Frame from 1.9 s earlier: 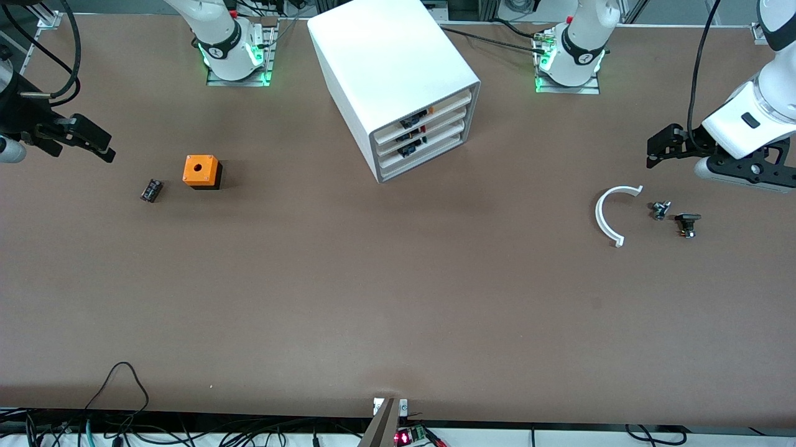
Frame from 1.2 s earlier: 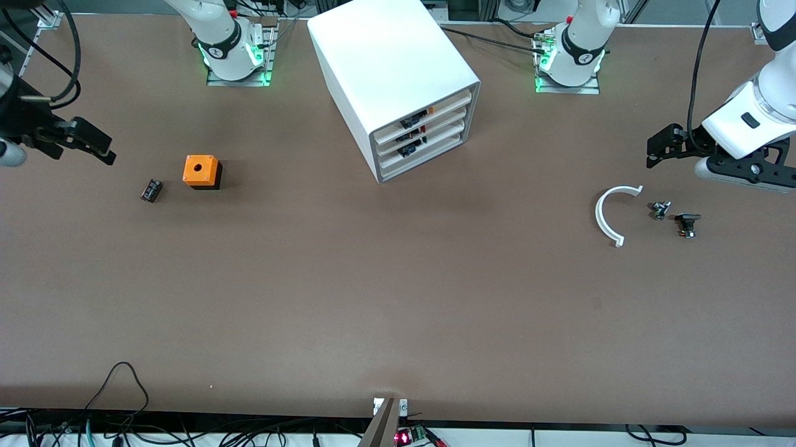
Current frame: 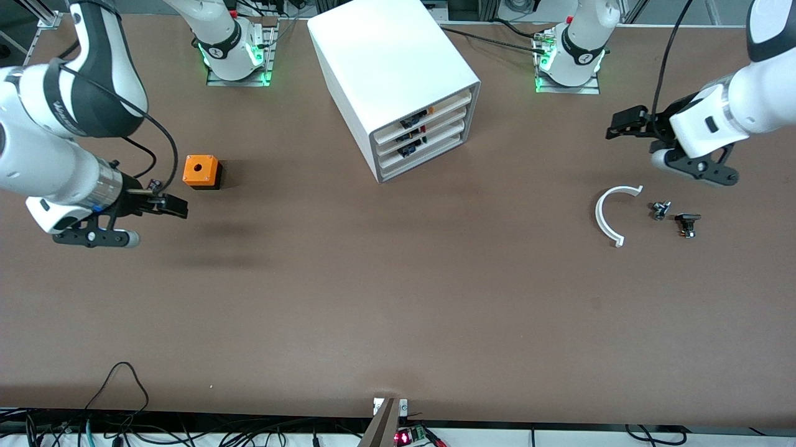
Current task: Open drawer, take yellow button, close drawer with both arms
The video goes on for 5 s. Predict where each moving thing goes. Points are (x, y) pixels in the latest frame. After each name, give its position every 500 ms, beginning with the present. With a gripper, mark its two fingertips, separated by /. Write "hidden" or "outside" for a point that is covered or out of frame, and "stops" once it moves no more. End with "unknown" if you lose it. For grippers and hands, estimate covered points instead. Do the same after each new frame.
white top drawer: (412, 89) (412, 89) (412, 89) (412, 89) (412, 89) (416, 98) (426, 115) (436, 132) (437, 136) stops
yellow push button with dark body: (415, 118) (415, 118) (415, 118) (415, 118) (415, 118) (421, 125) (432, 139) (443, 153) (445, 156) stops
robot's left gripper: (607, 135)/(647, 148) (557, 132)/(584, 155) (508, 148)/(525, 172) (489, 139)/(497, 162) (470, 124)/(473, 146) (453, 109)/(455, 126) (443, 104)/(444, 108) (467, 139)/(467, 143) (474, 153)/(474, 161) (493, 148)/(498, 168) (536, 149)/(556, 168)
robot's right gripper: (142, 211)/(183, 214) (178, 209)/(215, 219) (215, 207)/(248, 226) (247, 210)/(275, 235) (265, 205)/(288, 235) (284, 208)/(305, 240) (302, 209)/(319, 243) (342, 196)/(356, 232) (383, 178)/(397, 213) (418, 162)/(434, 193) (428, 158)/(443, 187)

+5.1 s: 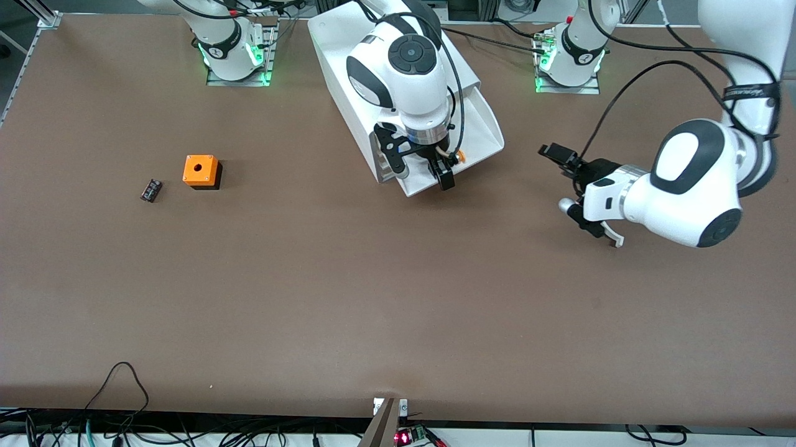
white top drawer: (439, 140) (439, 140) (439, 140) (439, 140) (439, 140) (439, 140) (435, 133) (431, 127) (426, 117) (418, 101) (413, 91)
yellow push button with dark body: (446, 161) (448, 158) (434, 160) (359, 203) (243, 237) (170, 255) (181, 255) (192, 255) (199, 256) stops
robot's left gripper: (541, 150)/(562, 169) (576, 166)/(613, 182) (581, 171)/(620, 187) (591, 174)/(631, 189) (580, 192)/(622, 202) (510, 214)/(549, 211) (465, 200)/(500, 190) (448, 176)/(482, 165) (435, 157)/(470, 146) (427, 143)/(461, 132) (420, 133)/(454, 124)
robot's right gripper: (429, 158)/(444, 187) (438, 162)/(446, 175) (429, 155)/(438, 167) (342, 212)/(355, 224) (229, 247)/(246, 252) (159, 266)/(175, 267) (180, 267)/(194, 267) (189, 265)/(204, 265) (167, 269)/(202, 268) (139, 248)/(178, 245) (120, 212)/(163, 211)

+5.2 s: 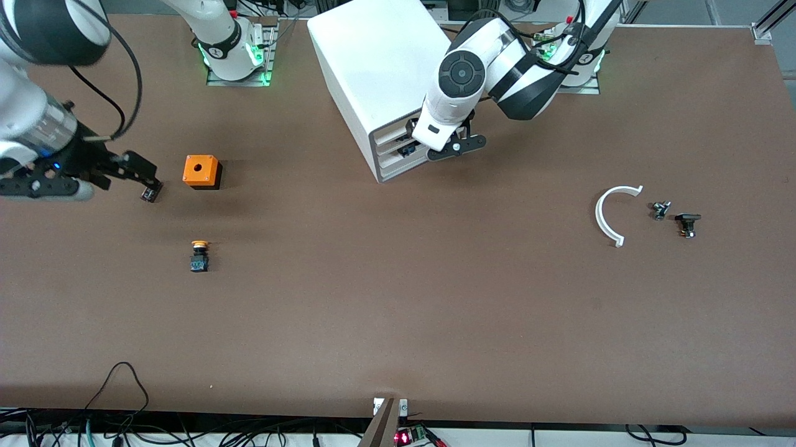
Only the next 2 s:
robot's left gripper: (419, 133)/(453, 123) (417, 130)/(452, 121) (445, 163)/(483, 156) (513, 189)/(558, 193) (591, 191)/(638, 204)
robot's right gripper: (110, 187)/(154, 188) (89, 155)/(137, 157) (87, 157)/(135, 159) (77, 158)/(126, 160) (79, 161)/(127, 163)

